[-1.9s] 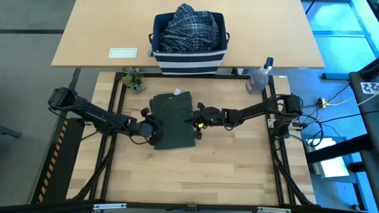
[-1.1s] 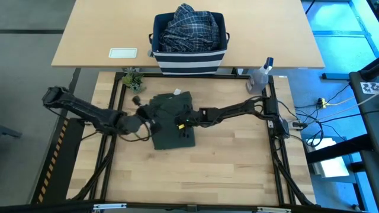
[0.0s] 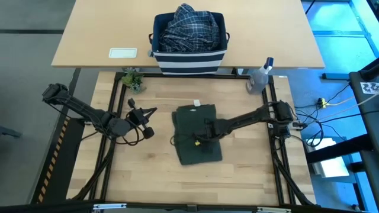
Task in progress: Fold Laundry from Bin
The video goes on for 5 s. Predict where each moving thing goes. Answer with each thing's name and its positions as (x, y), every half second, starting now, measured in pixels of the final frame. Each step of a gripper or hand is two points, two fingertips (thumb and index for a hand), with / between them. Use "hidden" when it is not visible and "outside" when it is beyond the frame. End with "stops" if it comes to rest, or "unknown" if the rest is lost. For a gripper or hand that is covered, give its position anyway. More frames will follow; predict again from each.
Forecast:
dark green folded shirt: (197, 135) (209, 140) (211, 140) (211, 140) (212, 141) (224, 148) (236, 156) (240, 161) (243, 164) (245, 165) (248, 165)
robot's right gripper: (205, 137)/(205, 137) (219, 143)/(219, 143) (219, 138)/(219, 138) (200, 126)/(200, 126) (193, 129)/(193, 129) (211, 135)/(211, 135) (225, 145)/(225, 145) (232, 152)/(233, 151) (222, 160)/(222, 160) (220, 167)/(220, 167) (233, 168)/(233, 168)

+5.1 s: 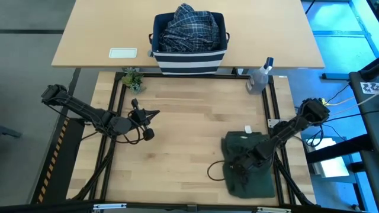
hand on the left: outside outside outside outside outside outside outside outside outside (136, 198)/(128, 189) (141, 192)/(134, 184)
robot's left gripper: (160, 112)/(160, 112) (160, 112)/(160, 112) (160, 112)/(160, 112) (160, 112)/(160, 112) (160, 112)/(160, 112) (160, 112)/(160, 112) (160, 112)/(160, 112) (164, 109)/(164, 109) (163, 72)/(163, 73) (168, 50)/(171, 56) (174, 51)/(176, 59)
robot's right gripper: (235, 170)/(235, 170) (224, 166)/(224, 166) (224, 155)/(224, 155) (226, 154)/(226, 154) (228, 152)/(228, 152) (234, 148)/(234, 148) (229, 151)/(229, 150) (223, 132)/(223, 131) (212, 96)/(214, 92) (215, 63)/(218, 59) (214, 65)/(217, 60)

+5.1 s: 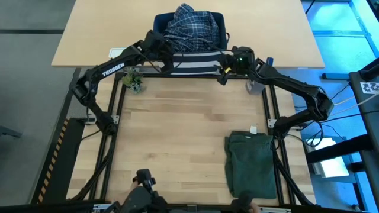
blue plaid shirt: (190, 31) (191, 35) (192, 48) (191, 57) (194, 55) (200, 51) (206, 51) (210, 88) (215, 133) (218, 136) (215, 132)
navy and white striped fabric bin: (189, 43) (190, 44) (191, 53) (191, 56) (192, 52) (192, 47) (192, 42) (184, 38) (174, 33) stops
hand on the left: (142, 191)/(135, 182) (145, 205)/(143, 199) outside outside outside (146, 206)/(145, 199) (143, 195)/(140, 188) (140, 186)/(134, 179) (136, 178)/(128, 170) (137, 185)/(130, 176) outside
hand on the right: (248, 209)/(252, 203) (249, 207)/(255, 202) (239, 198)/(245, 191) (227, 190)/(232, 184) outside outside outside outside outside outside outside
robot's left gripper: (174, 51)/(176, 59) (177, 67)/(177, 68) (179, 86)/(179, 86) (179, 87)/(179, 87) (180, 84)/(180, 85) (178, 72)/(178, 73) (176, 55)/(176, 56) (168, 44)/(168, 44) (168, 43)/(169, 43) (170, 30)/(173, 36) (183, 60)/(184, 68)
robot's right gripper: (214, 65)/(217, 60) (215, 56)/(217, 51) (207, 56)/(212, 47) (200, 61)/(205, 51) (202, 54)/(202, 53) (211, 42)/(211, 42) (218, 62)/(218, 62) (219, 80)/(219, 80) (217, 86)/(217, 86) (217, 76)/(217, 76) (212, 61)/(212, 61)

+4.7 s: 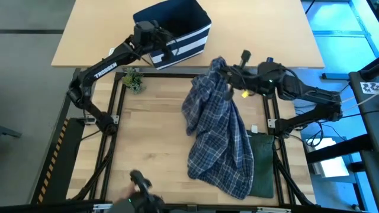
blue plaid shirt: (218, 134) (214, 130) (214, 130) (211, 132) (210, 132) (210, 132) (210, 132) (210, 132) (211, 132) (210, 131) (204, 130)
robot's left gripper: (174, 36)/(177, 43) (184, 80)/(183, 87) (183, 130)/(181, 136) (179, 153)/(176, 159) (179, 160)/(176, 165) (181, 158)/(177, 163) (184, 157)/(179, 160) (183, 159)/(178, 162) (187, 159)/(185, 161) (180, 155)/(180, 155) (161, 147)/(161, 147)
robot's right gripper: (215, 67)/(215, 67) (212, 60)/(212, 60) (213, 64)/(214, 61) (211, 69)/(217, 58) (205, 116)/(207, 105) (207, 134)/(208, 124) (206, 132)/(208, 122) (206, 132)/(208, 122) (207, 131)/(208, 121) (209, 131)/(210, 121) (212, 148)/(212, 138)

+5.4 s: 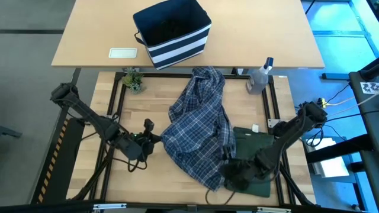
blue plaid shirt: (200, 130) (201, 128) (201, 128) (200, 127) (199, 122) (198, 117) stops
robot's left gripper: (162, 139)/(162, 139) (165, 130)/(165, 130) (165, 129)/(165, 129) (165, 130)/(165, 130) (170, 141)/(170, 141) (174, 148)/(174, 148) (177, 152)/(177, 152) (179, 153)/(179, 153) (179, 154)/(179, 154) (180, 154)/(180, 154) (183, 152)/(182, 153)
robot's right gripper: (218, 168)/(216, 159) (217, 184)/(213, 176) (214, 186)/(209, 180) (208, 174)/(208, 174) (197, 152)/(197, 152) (184, 146)/(184, 146) (181, 147)/(181, 147) (180, 149)/(179, 141) (180, 148)/(178, 140) (182, 151)/(179, 143) (180, 148)/(180, 147)

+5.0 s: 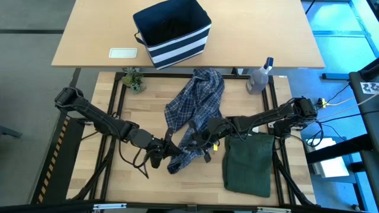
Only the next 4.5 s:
blue plaid shirt: (195, 116) (194, 115) (195, 114) (195, 113) (195, 112) (195, 112) (195, 112) (194, 112) (188, 116) (182, 123)
robot's left gripper: (182, 154)/(182, 154) (175, 140)/(175, 146) (167, 138)/(168, 148) (170, 135)/(172, 147) (169, 132)/(172, 144) (171, 132)/(175, 143) (172, 130)/(175, 139) (172, 138)/(172, 138) (150, 140)/(149, 141) (147, 159)/(147, 159)
robot's right gripper: (181, 149)/(180, 147) (178, 136)/(178, 136) (178, 129)/(178, 129) (178, 127)/(178, 127) (178, 127)/(178, 127) (178, 126)/(178, 126) (178, 127)/(178, 127) (181, 126)/(181, 125) (188, 125)/(187, 120) (190, 115)/(190, 109)

